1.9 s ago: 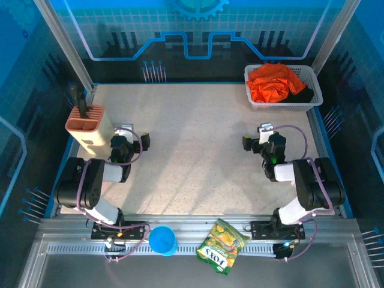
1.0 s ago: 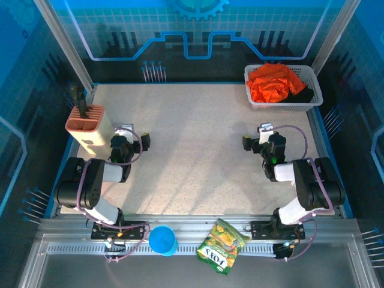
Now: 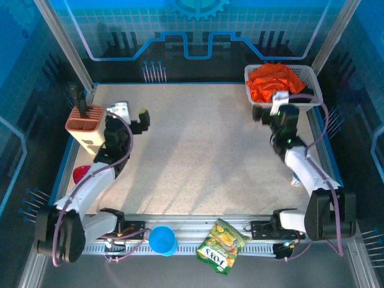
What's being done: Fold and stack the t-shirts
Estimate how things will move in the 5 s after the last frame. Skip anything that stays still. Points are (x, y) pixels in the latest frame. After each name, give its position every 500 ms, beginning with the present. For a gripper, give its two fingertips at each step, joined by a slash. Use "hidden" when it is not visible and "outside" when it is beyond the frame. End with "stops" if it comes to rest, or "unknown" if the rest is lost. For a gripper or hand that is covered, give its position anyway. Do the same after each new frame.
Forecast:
orange t-shirt: (274, 83) (274, 83) (274, 83) (264, 80) (246, 84) (201, 141) (201, 143) (200, 144) (197, 142) (194, 145) (193, 141)
robot's left gripper: (120, 113)/(143, 111) (121, 124)/(144, 119) (126, 132)/(148, 129) (124, 134)/(146, 129) (123, 132)/(145, 125) (132, 135)/(154, 130) (151, 156)/(170, 151) (162, 153)/(170, 151) (164, 131)/(164, 131) (154, 143)/(154, 143) (150, 142)/(150, 142)
robot's right gripper: (259, 106)/(281, 105) (260, 83)/(279, 84) (257, 88)/(269, 91) (263, 80)/(263, 80) (248, 53)/(249, 52) (210, 126)/(218, 126) (213, 141)/(231, 137) (220, 139)/(239, 134) (208, 128)/(225, 122) (197, 123)/(211, 118) (205, 125)/(205, 125)

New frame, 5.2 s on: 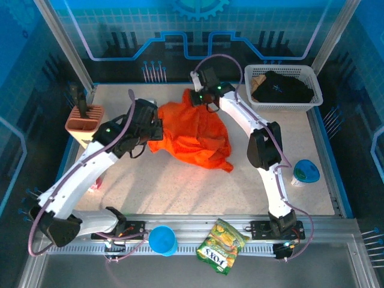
orange t-shirt: (192, 131) (172, 114) (209, 135) (212, 139) (215, 140) (218, 142) (218, 142) (216, 141) (213, 139) (209, 144) (207, 147)
robot's left gripper: (156, 127)/(156, 127) (159, 118)/(159, 118) (248, 163)/(251, 165) (236, 154)/(256, 168) (161, 143)/(184, 142) (160, 148)/(178, 143) (171, 142)/(171, 142) (162, 130)/(163, 130) (180, 126)/(180, 126) (169, 139)/(169, 138) (171, 151)/(171, 151)
robot's right gripper: (192, 99)/(193, 99) (172, 75)/(173, 75) (219, 91)/(219, 91) (224, 103)/(228, 103) (232, 107)/(250, 107) (245, 129)/(265, 129) (250, 152)/(251, 152) (264, 153)/(264, 154) (252, 156)/(252, 157) (221, 114)/(240, 114) (192, 120)/(206, 114)

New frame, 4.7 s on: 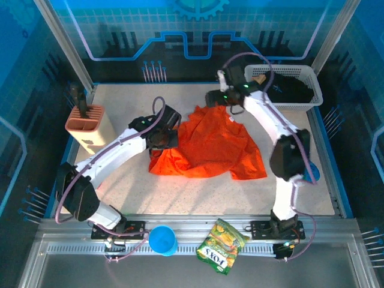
orange t-shirt: (208, 146) (207, 148) (203, 129) (191, 109) (189, 120) (201, 141) (205, 145) (209, 149) (214, 151) (220, 147) (212, 161)
robot's left gripper: (169, 143)/(169, 143) (171, 152)/(171, 152) (169, 148)/(170, 148) (159, 82)/(159, 82) (153, 117)/(153, 117) (164, 147)/(169, 146) (150, 154)/(173, 151) (153, 141)/(172, 134) (176, 138)/(176, 137) (193, 125)/(194, 125) (178, 165)/(191, 170)
robot's right gripper: (210, 102)/(228, 100) (191, 120)/(203, 114) (199, 108)/(200, 108) (207, 53)/(207, 53) (223, 95)/(223, 95) (241, 134)/(242, 134) (244, 156)/(258, 168) (242, 148)/(261, 154) (247, 153)/(267, 157) (243, 136)/(262, 138) (221, 129)/(237, 128)

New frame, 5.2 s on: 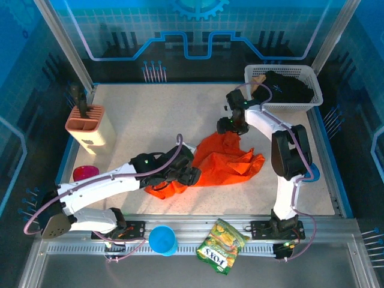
orange t-shirt: (209, 166) (209, 166) (206, 137) (205, 139) (205, 139) (205, 139) (205, 139) (205, 139) (206, 140) (210, 144) (214, 152)
robot's left gripper: (180, 166)/(196, 173) (175, 166)/(189, 170) (200, 177)/(200, 177) (183, 163)/(200, 170) (143, 157)/(158, 151) (157, 173)/(163, 170) (159, 174)/(162, 173) (161, 174)/(161, 174) (160, 173)/(160, 173) (160, 154)/(160, 154) (157, 124)/(158, 124)
robot's right gripper: (221, 132)/(236, 131) (229, 133)/(230, 133) (218, 86)/(222, 85) (221, 111)/(238, 106) (193, 144)/(207, 136) (175, 157)/(188, 151) (174, 152)/(184, 147) (180, 152)/(180, 152) (202, 150)/(202, 150) (243, 184)/(243, 184) (255, 196)/(257, 196)

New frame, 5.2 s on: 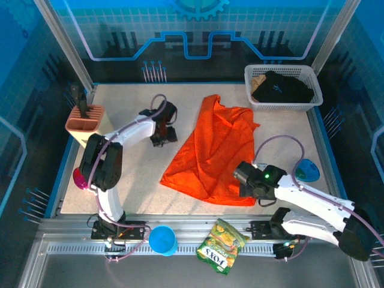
orange t-shirt: (216, 155) (216, 155) (215, 153) (211, 149) (207, 148) (203, 146) (200, 145) (199, 144) (198, 143) (198, 139) (198, 137)
robot's left gripper: (161, 143)/(171, 140) (170, 162)/(176, 161) (170, 159)/(171, 159) (166, 112)/(166, 112) (156, 114)/(167, 114) (157, 123)/(178, 123) (165, 146)/(179, 148) (161, 145)/(175, 147) (162, 144)/(175, 146) (154, 137)/(167, 139) (157, 136)/(170, 138)
robot's right gripper: (246, 190)/(266, 191) (246, 145)/(259, 149) (247, 145)/(247, 145) (235, 169)/(236, 169) (218, 171)/(228, 174) (245, 170)/(258, 175) (258, 166)/(268, 172) (249, 161)/(257, 165) (250, 161)/(251, 162) (265, 154)/(266, 154) (269, 144)/(277, 142)

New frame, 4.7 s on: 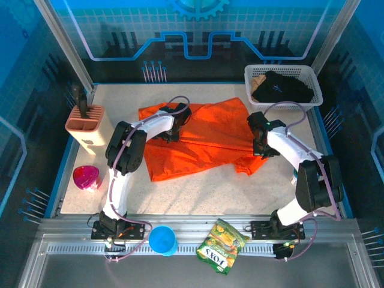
orange t-shirt: (198, 137) (198, 136) (198, 136) (198, 137) (199, 140) (200, 143) (200, 146) (200, 149) (200, 149) (200, 149) (196, 147)
robot's left gripper: (155, 136)/(168, 138) (157, 136)/(170, 139) (162, 125)/(182, 131) (158, 146)/(175, 150) (154, 156)/(171, 159) (147, 161)/(164, 162) (140, 170)/(157, 170) (128, 166)/(148, 165) (163, 113)/(180, 113) (168, 126)/(179, 126) (164, 132)/(176, 132)
robot's right gripper: (268, 153)/(269, 153) (266, 142)/(278, 139) (260, 162)/(265, 162) (252, 159)/(252, 159) (256, 180)/(257, 180) (243, 163)/(243, 163) (232, 184)/(233, 184) (230, 170)/(233, 170) (224, 114)/(234, 114) (223, 108)/(234, 109) (225, 107)/(237, 107)

